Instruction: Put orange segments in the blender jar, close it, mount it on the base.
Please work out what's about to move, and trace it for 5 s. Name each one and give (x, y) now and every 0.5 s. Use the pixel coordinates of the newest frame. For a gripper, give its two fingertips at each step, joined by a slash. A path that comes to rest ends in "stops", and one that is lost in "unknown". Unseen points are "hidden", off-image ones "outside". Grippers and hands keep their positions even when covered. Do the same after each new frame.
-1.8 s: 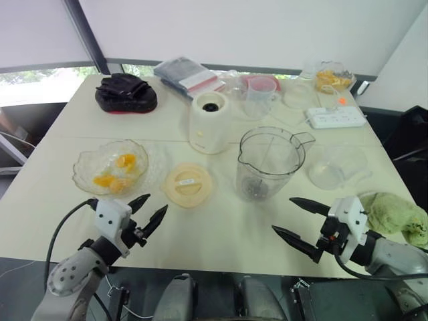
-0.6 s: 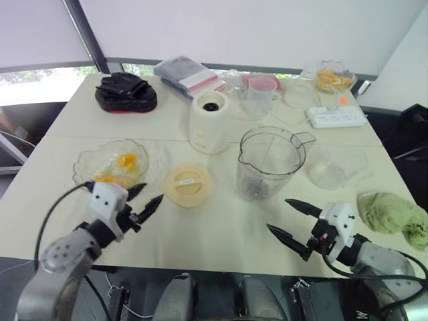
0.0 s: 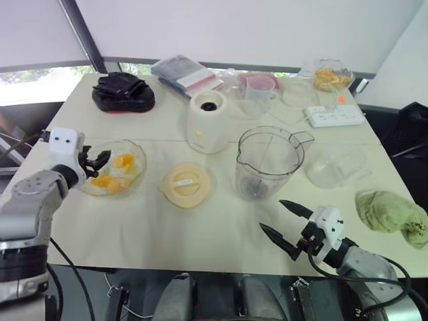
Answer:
orange segment: (125, 160) (124, 160) (125, 160) (126, 160) (127, 159) (126, 159) (126, 160) (125, 162) (153, 114) (181, 67) (223, 37)
left gripper: (109, 151)/(111, 153) (116, 161)/(120, 164) (122, 161)/(125, 164) (127, 160)/(128, 163) (131, 158)/(132, 162) (124, 159)/(136, 169) (124, 160)/(136, 170) (125, 162)/(137, 174) (157, 114)/(166, 122) (190, 66)/(196, 70) (233, 36)/(238, 38)
right gripper: (259, 223)/(279, 200) (260, 225)/(279, 201) (261, 222)/(280, 199) (262, 221)/(281, 198) (263, 219)/(283, 196) (261, 218)/(281, 196) (260, 219)/(280, 196) (259, 219)/(280, 196) (259, 217)/(279, 195) (258, 214)/(279, 194) (258, 212)/(280, 193)

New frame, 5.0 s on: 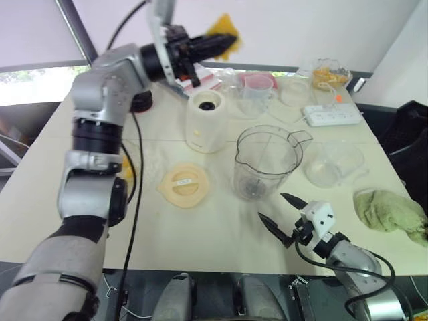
orange segment: (223, 37) (274, 131) (260, 156) (247, 177) stops
clear plastic measuring cup: (336, 165) (336, 165) (336, 165) (336, 165) (334, 164) (332, 162) (332, 162) (332, 162) (334, 164) (339, 148) (338, 126)
left gripper: (233, 36)/(238, 38) (276, 133)/(282, 138) (277, 116)/(279, 133) (258, 102)/(258, 126) (232, 139)/(235, 164) (205, 177)/(212, 203) (202, 174)/(210, 199) (200, 172)/(209, 196) (199, 171)/(209, 196) (200, 170)/(210, 194) (201, 163)/(212, 187)
right gripper: (258, 212)/(280, 193) (274, 215)/(302, 202) (276, 214)/(305, 200) (286, 208)/(318, 197) (322, 190)/(340, 187) (358, 173)/(362, 178) (352, 169)/(357, 173) (352, 165)/(357, 169) (358, 162)/(362, 162) (366, 144)/(370, 142) (367, 114)/(372, 111)

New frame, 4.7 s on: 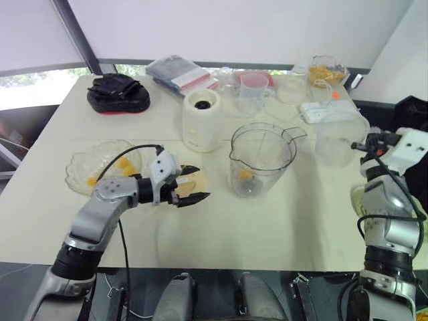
clear plastic measuring cup: (342, 138) (335, 118) (329, 98) (324, 102) (314, 111) (323, 119) (343, 125) (363, 130) (346, 167) (336, 160) (335, 161)
left gripper: (201, 169)/(211, 193) (202, 160)/(213, 183) (203, 150)/(216, 172) (203, 148)/(217, 171) (203, 146)/(217, 169) (203, 147)/(217, 169) (202, 147)/(216, 169) (201, 147)/(215, 169) (202, 156)/(214, 181) (199, 161)/(211, 185) (198, 161)/(211, 185)
right gripper: (370, 134)/(374, 132) (365, 101)/(371, 98) (359, 68)/(368, 64) (350, 68)/(358, 62) (338, 74)/(344, 67) (350, 90)/(356, 86) (374, 107)/(380, 105) (397, 125)/(403, 124) (372, 167)/(379, 165) (362, 164)/(368, 162) (354, 169)/(363, 168)

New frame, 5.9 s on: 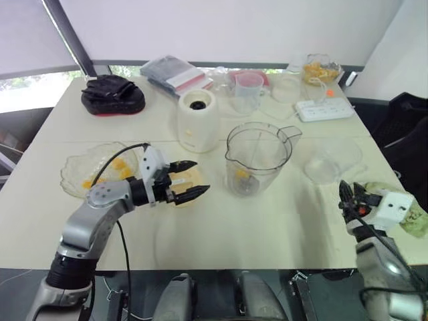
pale yellow blender lid: (180, 185) (183, 183) (183, 183) (183, 183) (183, 183) (183, 183) (184, 183) (186, 177) (189, 168) (191, 164) (189, 164)
left gripper: (198, 163)/(211, 186) (188, 164)/(198, 186) (179, 158)/(184, 181) (178, 165)/(180, 179) (183, 173)/(184, 184) (184, 176)/(185, 188) (184, 176)/(186, 185) (187, 170)/(189, 178) (190, 162)/(193, 170) (191, 157)/(194, 166) (189, 158)/(193, 166)
right gripper: (342, 180)/(354, 183) (299, 199)/(308, 192) (275, 203)/(283, 194) (272, 203)/(280, 194) (270, 204)/(279, 195) (269, 203)/(278, 194) (270, 203)/(279, 194) (275, 191)/(288, 180) (281, 176)/(299, 163) (279, 161)/(300, 148) (274, 151)/(294, 140)

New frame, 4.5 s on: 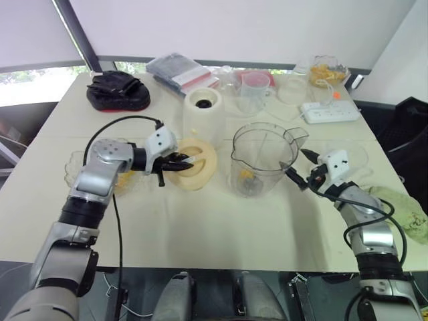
orange segment: (246, 175) (244, 175) (238, 175) (232, 166) (224, 163) (221, 166) (223, 167) (225, 169) stops
clear plastic measuring cup: (339, 163) (338, 163) (334, 161) (332, 160) (330, 159) (329, 159) (330, 159) (332, 163) stops
pale yellow blender lid: (191, 164) (189, 164) (187, 159) (176, 132) (184, 104) (210, 115) (226, 135) (228, 139) (230, 142) (225, 145) (225, 144)
clear blender jar: (263, 160) (260, 159) (255, 159) (239, 152) (224, 149) (223, 152) (226, 154) (229, 156) (232, 158) (229, 158) (229, 156)
left gripper: (191, 157)/(194, 166) (189, 158)/(193, 166) (186, 152)/(190, 161) (174, 126)/(179, 134) (179, 95)/(186, 106) (206, 105)/(211, 117) (225, 126)/(228, 136) (228, 129)/(231, 140) (230, 132)/(233, 142) (229, 131)/(233, 151) (233, 98)/(243, 115)
right gripper: (279, 161)/(300, 148) (274, 151)/(294, 140) (270, 149)/(285, 144) (263, 143)/(275, 140) (255, 142)/(265, 139) (253, 145)/(263, 143) (256, 148)/(266, 146) (258, 149)/(268, 147) (260, 150)/(270, 148) (257, 150)/(267, 148) (257, 148)/(268, 146)

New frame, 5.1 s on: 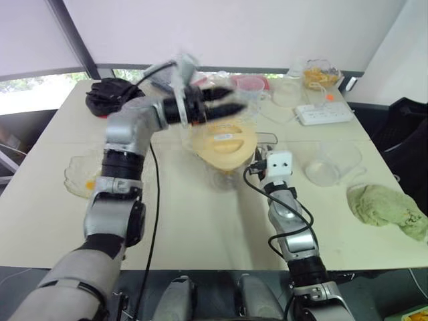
orange segment: (227, 170) (232, 167) (247, 135) (235, 51) (194, 68) (187, 77) (188, 79) (191, 82) (195, 88) stops
clear plastic measuring cup: (334, 164) (335, 164) (338, 162) (328, 155) stops
pale yellow blender lid: (225, 143) (230, 139) (252, 99) (246, 1) (195, 2) (183, 9) (184, 12) (186, 19) (189, 30) (183, 27) (185, 29)
clear blender jar: (229, 156) (234, 153) (253, 120) (244, 33) (198, 43) (188, 53) (189, 56) (192, 60) (195, 66) stops
left gripper: (234, 90)/(246, 106) (191, 83)/(197, 84) (161, 160)/(177, 179) (167, 163)/(187, 179) (153, 165)/(177, 179) (148, 165)/(173, 179) (148, 166)/(174, 179) (151, 167)/(177, 181) (151, 167)/(177, 181) (154, 167)/(179, 182) (157, 165)/(182, 180)
right gripper: (257, 148)/(268, 146) (263, 144)/(274, 142) (286, 109)/(296, 107) (286, 11)/(296, 9) (233, 29)/(243, 27) (220, 42)/(229, 40) (220, 45)/(230, 43) (222, 49)/(231, 47) (223, 57)/(233, 55) (220, 74)/(251, 70) (223, 116)/(257, 114)

